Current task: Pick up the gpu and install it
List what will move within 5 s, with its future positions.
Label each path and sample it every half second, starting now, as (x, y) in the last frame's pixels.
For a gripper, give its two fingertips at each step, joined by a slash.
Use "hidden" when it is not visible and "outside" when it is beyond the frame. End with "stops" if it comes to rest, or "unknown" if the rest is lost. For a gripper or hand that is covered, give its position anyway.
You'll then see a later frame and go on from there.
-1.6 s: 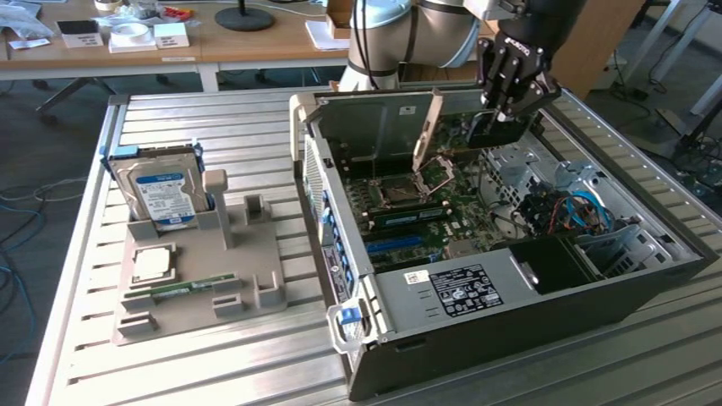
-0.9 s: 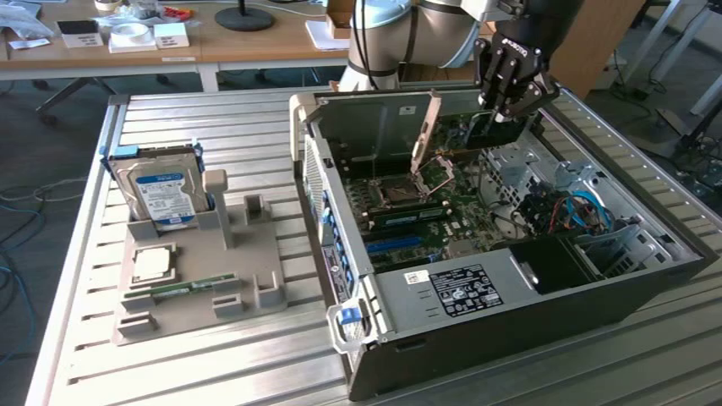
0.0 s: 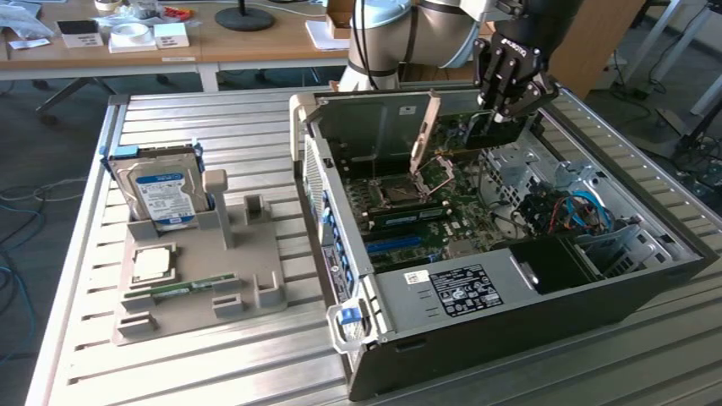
graphics card with metal bracket: (472, 132) (472, 132) (471, 132) (469, 132) (468, 132) (465, 132) (462, 132) (459, 133) stops

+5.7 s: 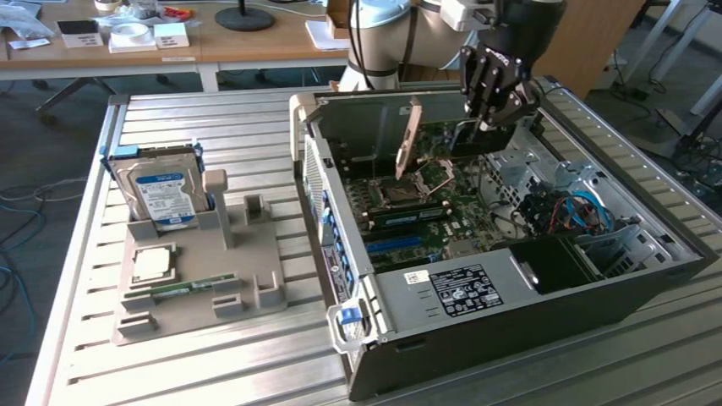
graphics card with metal bracket: (457, 139) (456, 141) (455, 143) (455, 145) (455, 145) (455, 145) (454, 147) (452, 148) (451, 150) stops
gripper: (470, 131)/(476, 139) (469, 135)/(475, 143) (469, 135)/(475, 143) (467, 139)/(474, 147) (467, 139)/(474, 147) (467, 139)/(474, 147) (467, 139)/(474, 147) (465, 141)/(471, 149) (462, 145)/(468, 153) stops

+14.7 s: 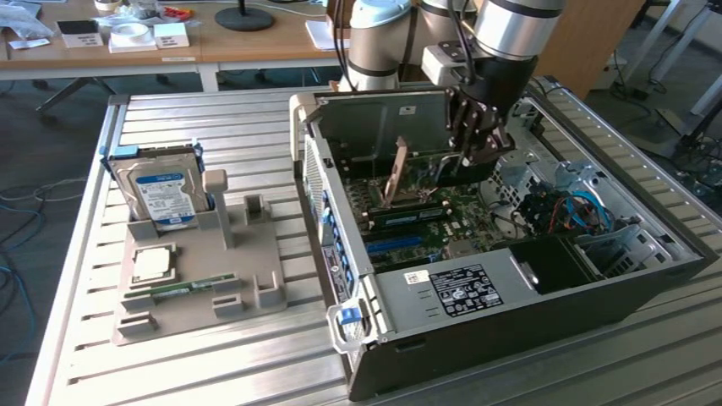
graphics card with metal bracket: (442, 170) (441, 171) (441, 171) (440, 173) (439, 175) (438, 178) (438, 180) (438, 183) (437, 186) stops
gripper: (454, 165)/(460, 173) (454, 165)/(460, 173) (454, 165)/(460, 174) (453, 166)/(458, 174) (452, 168)/(457, 177) (452, 171)/(457, 179) (452, 174)/(457, 183) (452, 177)/(458, 186) stops

